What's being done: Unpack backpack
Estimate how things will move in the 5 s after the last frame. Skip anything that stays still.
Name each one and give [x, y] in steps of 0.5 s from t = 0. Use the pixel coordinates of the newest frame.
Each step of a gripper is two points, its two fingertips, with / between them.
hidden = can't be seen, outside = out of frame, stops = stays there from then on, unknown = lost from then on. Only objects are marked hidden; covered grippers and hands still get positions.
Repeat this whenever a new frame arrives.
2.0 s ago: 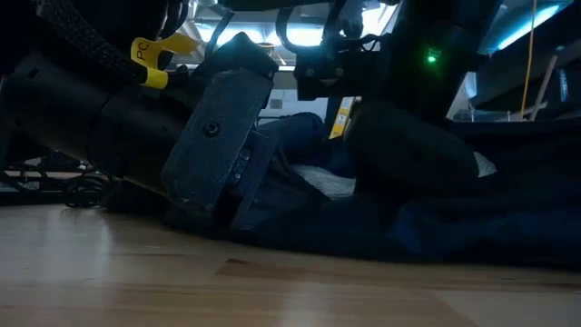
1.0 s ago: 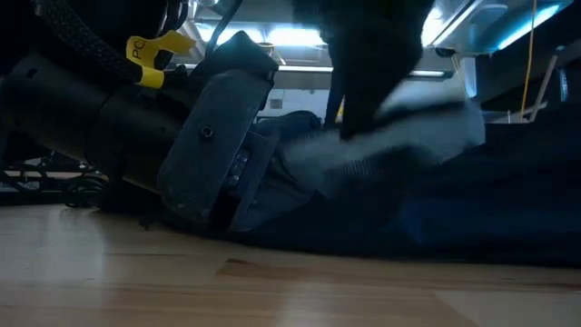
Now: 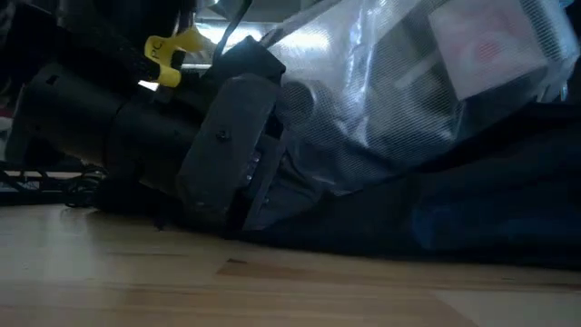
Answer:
dark blue backpack: [395, 186] [363, 183] [343, 178] stops
white mesh zipper pouch: [418, 84] [426, 56] [437, 35] [422, 20] [409, 63] [379, 96] [360, 102] stops
left gripper: [350, 213]/[344, 206] [370, 206]/[365, 200] [367, 184]/[362, 178] [314, 98]/[310, 91] [231, 62]/[228, 54] [176, 62]/[173, 55] [152, 58]/[148, 51] [146, 62]/[140, 57] [154, 49]/[148, 46] [164, 31]/[159, 31] [174, 14]/[171, 15]

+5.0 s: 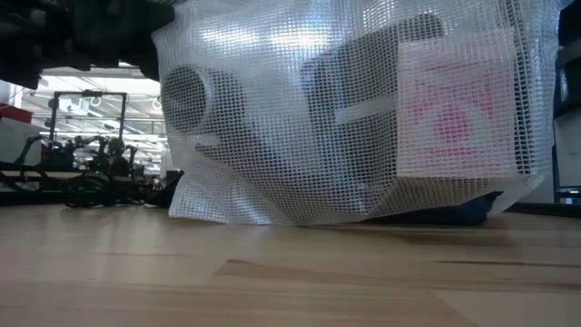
white mesh zipper pouch: [360, 104] [362, 109] [365, 114] [386, 114] [404, 116] stops
left gripper: [174, 14]/[171, 15] [176, 13]/[172, 15] [180, 16]/[176, 18] [212, 15]/[208, 17] [232, 34]/[228, 33] [233, 37]/[229, 35] [233, 36]/[228, 35] stops
right gripper: outside outside outside outside outside outside outside [226, 6]/[256, 12] [224, 32]/[252, 28] [223, 47]/[239, 52] [233, 48]/[243, 51]

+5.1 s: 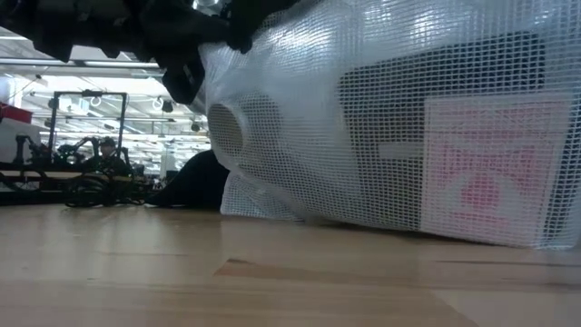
white mesh zipper pouch: [404, 116] [431, 111] [438, 108] stops
left gripper: [233, 32]/[229, 31] [243, 27]/[239, 27] [232, 7]/[227, 7] [231, 0]/[225, 0] outside [249, 0]/[248, 5] [247, 0]/[250, 5] [247, 0]/[250, 5] [248, 0]/[245, 3] stops
right gripper: [235, 47]/[245, 50] [261, 34]/[276, 34] [271, 21]/[287, 21] [275, 11]/[291, 11] [271, 7]/[289, 7] [272, 8]/[289, 8] [272, 8]/[290, 8] [273, 12]/[290, 12] [272, 0]/[286, 0] outside outside

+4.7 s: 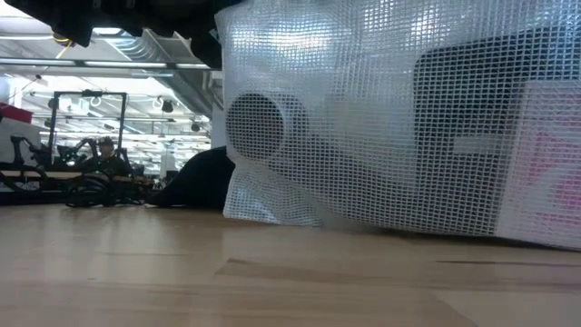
white mesh zipper pouch: [434, 108] [436, 108] [435, 108] [429, 108] [421, 109] [435, 110] [471, 109] [468, 107] [464, 105] stops
left gripper: [247, 0]/[243, 2] [248, 1]/[244, 2] [245, 2]/[241, 4] [236, 4]/[232, 6] [227, 11]/[223, 13] [224, 21]/[220, 20] [230, 32]/[225, 25] outside outside outside outside

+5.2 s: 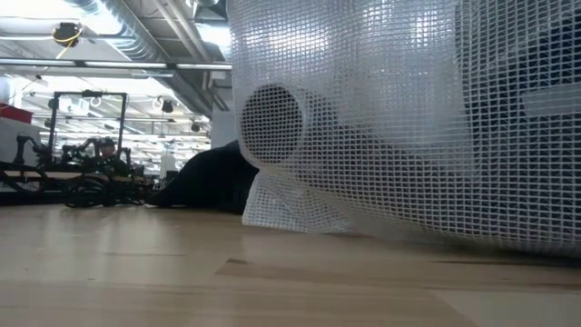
white mesh zipper pouch: [459, 104] [459, 106] [453, 107] [444, 107] [443, 108] [448, 109] [452, 111] [455, 113] [455, 114] [449, 111] [449, 112]
left gripper: outside [236, 0]/[245, 11] [235, 3]/[246, 8] [235, 7]/[249, 2] [233, 7]/[250, 1] [230, 3]/[250, 3] [227, 0]/[250, 5] [233, 12]/[261, 20] [236, 10]/[271, 21] [252, 4]/[265, 2] [241, 46]/[249, 31]

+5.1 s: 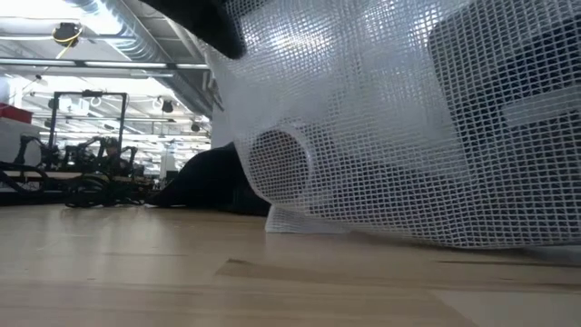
white mesh zipper pouch: [449, 113] [442, 113] [413, 111] [396, 110] [379, 108] [372, 107] [383, 107] [338, 120] [324, 120] stops
left gripper: [237, 56]/[245, 38] [226, 76]/[231, 60] [193, 57]/[201, 44] [179, 59]/[187, 46] [165, 62]/[173, 49] [156, 62]/[164, 49] [161, 59]/[169, 46] [140, 68]/[149, 54] [139, 61]/[148, 48] [134, 54]/[143, 41] [129, 48]/[138, 36]

